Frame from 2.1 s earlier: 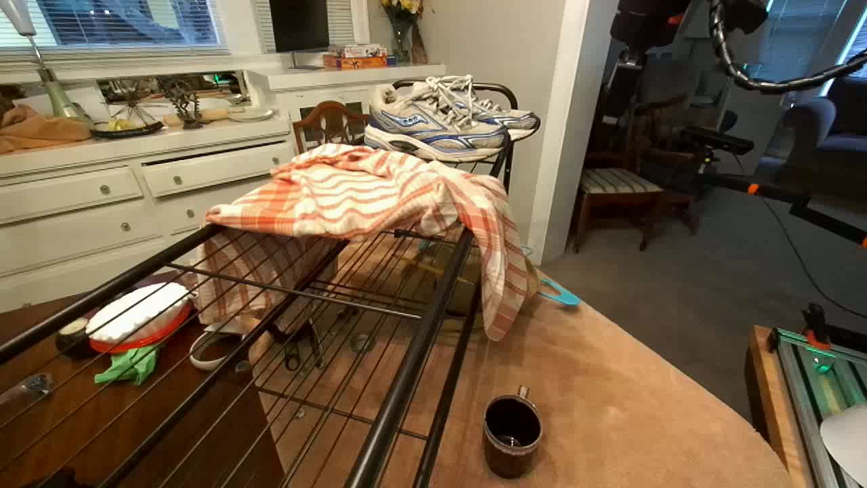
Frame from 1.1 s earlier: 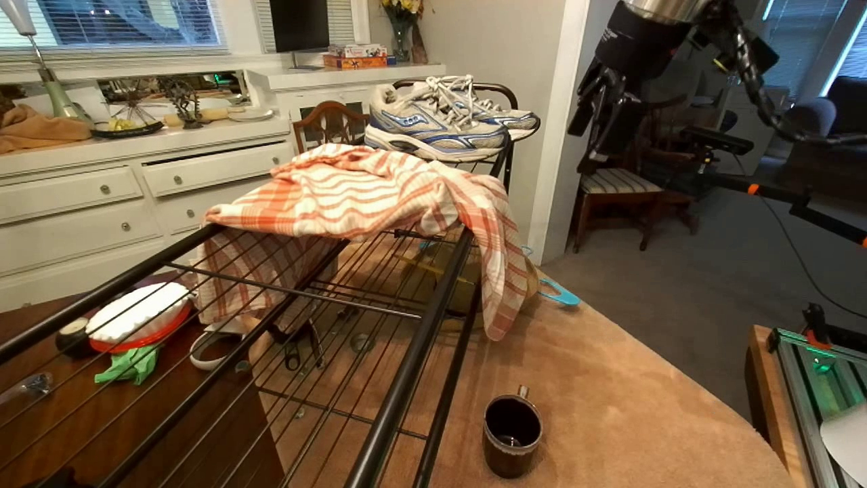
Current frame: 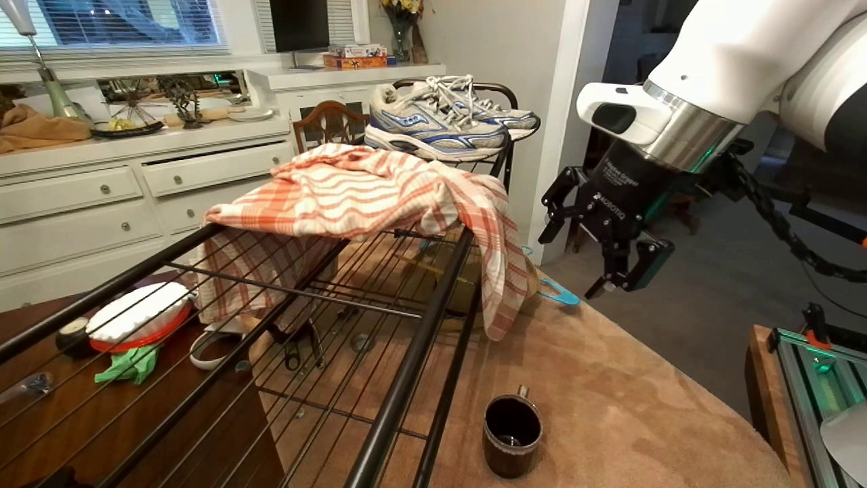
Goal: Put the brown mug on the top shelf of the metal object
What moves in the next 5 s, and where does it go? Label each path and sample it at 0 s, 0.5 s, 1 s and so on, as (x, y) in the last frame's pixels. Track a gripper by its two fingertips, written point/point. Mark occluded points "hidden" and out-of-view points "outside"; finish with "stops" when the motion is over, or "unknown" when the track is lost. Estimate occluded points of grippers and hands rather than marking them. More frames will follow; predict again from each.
brown mug: (512, 434) (512, 434) (512, 434) (512, 434) (512, 434) (513, 434) (513, 434) (514, 434) (525, 437) (535, 418) (570, 373)
gripper: (544, 244)/(588, 294) (533, 281)/(586, 332) (521, 343)/(586, 384) (519, 360)/(585, 389) (516, 375)/(580, 397) (503, 380)/(563, 402) (510, 395)/(549, 410) (512, 399)/(535, 408) (518, 403)/(529, 408) (541, 397)/(551, 404) (567, 345)/(578, 352)

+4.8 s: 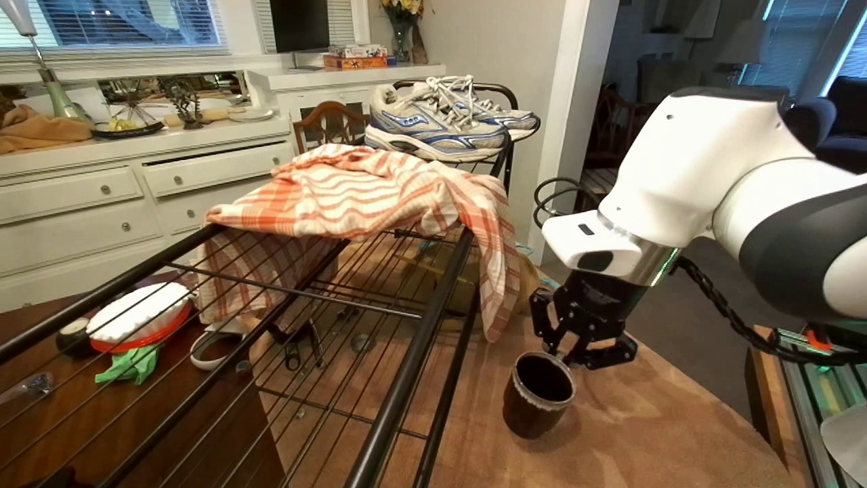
brown mug: (539, 393) (615, 342) (660, 249) (590, 203) (454, 210) (366, 215) (349, 221) (336, 227) (324, 233) stops
gripper: (544, 367)/(555, 374) (618, 314)/(631, 320) (668, 220)/(685, 227) (605, 172)/(621, 181) (484, 183)/(497, 191) (403, 191)/(413, 198) (380, 195)/(389, 202) (364, 200)/(374, 208) (352, 176)/(381, 198) (342, 120)/(389, 156) (392, 53)/(443, 84)

